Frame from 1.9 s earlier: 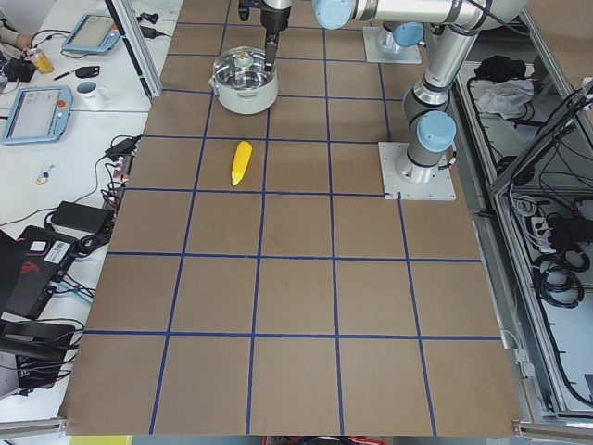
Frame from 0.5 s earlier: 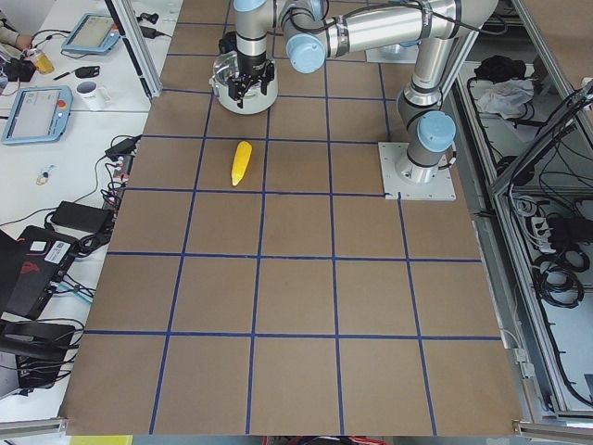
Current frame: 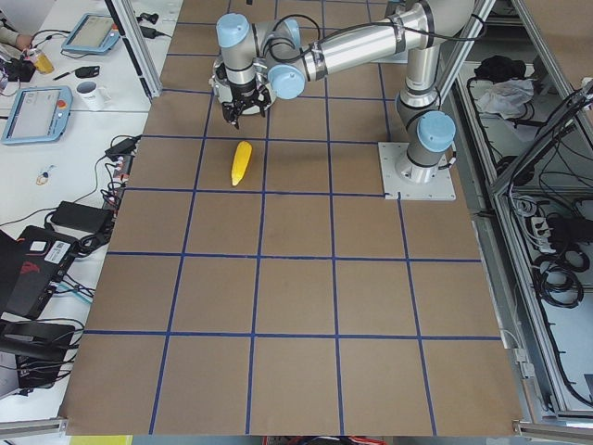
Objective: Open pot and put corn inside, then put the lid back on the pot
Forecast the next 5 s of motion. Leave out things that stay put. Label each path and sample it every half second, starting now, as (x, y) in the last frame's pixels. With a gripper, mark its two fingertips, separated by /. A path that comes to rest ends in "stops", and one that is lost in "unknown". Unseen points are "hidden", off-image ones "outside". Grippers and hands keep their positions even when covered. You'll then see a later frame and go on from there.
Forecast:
yellow corn cob: (241, 162) (241, 162) (241, 162) (241, 162) (241, 162) (241, 163) (241, 163) (238, 156) (237, 139) (240, 89) (242, 67)
glass pot lid: (244, 67) (244, 67) (244, 67) (244, 67) (244, 67) (243, 66) (243, 64) (248, 47) (253, 33) hidden hidden
robot's left gripper: (239, 131)/(262, 120) (232, 149)/(256, 141) (226, 157)/(250, 154) (226, 163)/(250, 162) (227, 168)/(251, 167) (230, 169)/(253, 168) (234, 171)/(250, 170) (233, 164)/(244, 163) (228, 120)/(237, 120) (232, 83)/(241, 83) (237, 63)/(245, 64)
robot's right gripper: (245, 11)/outside (237, 46)/(241, 34) (238, 59)/(242, 47) (239, 64)/(243, 52) (240, 66)/(243, 54) (241, 66)/(243, 58) (239, 62)/(241, 55) (247, 38)/(248, 31) outside outside outside

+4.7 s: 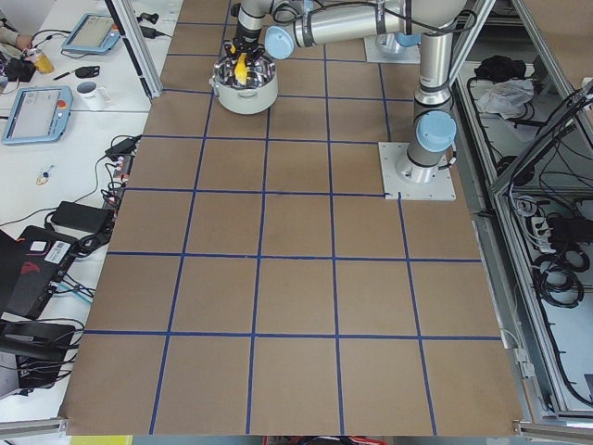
yellow corn cob: (242, 66) (243, 69) (244, 72) (242, 75) (239, 79) stops
robot's left gripper: (235, 70)/(243, 71) (238, 65)/(246, 65) (238, 75)/(245, 75) (237, 80)/(247, 80) (231, 69)/(253, 69) (234, 61)/(255, 57) (229, 83)/(245, 69) (241, 87)/(247, 69) (249, 93)/(253, 74) stops
robot's right gripper: outside outside outside outside outside outside (255, 6)/(255, 0) (245, 40)/(244, 33) (240, 57)/(240, 50) (243, 64)/(243, 56) (243, 65)/(243, 58)

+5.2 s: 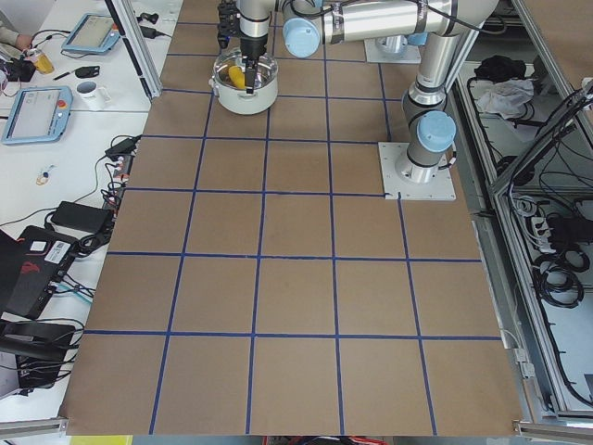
robot's right gripper: (243, 65)/(243, 58) (243, 66)/(242, 58) (242, 64)/(241, 57) (241, 65)/(240, 58) (241, 66)/(241, 59) (242, 67)/(241, 60) (240, 59)/(239, 46) (254, 24)/(254, 12) outside outside outside

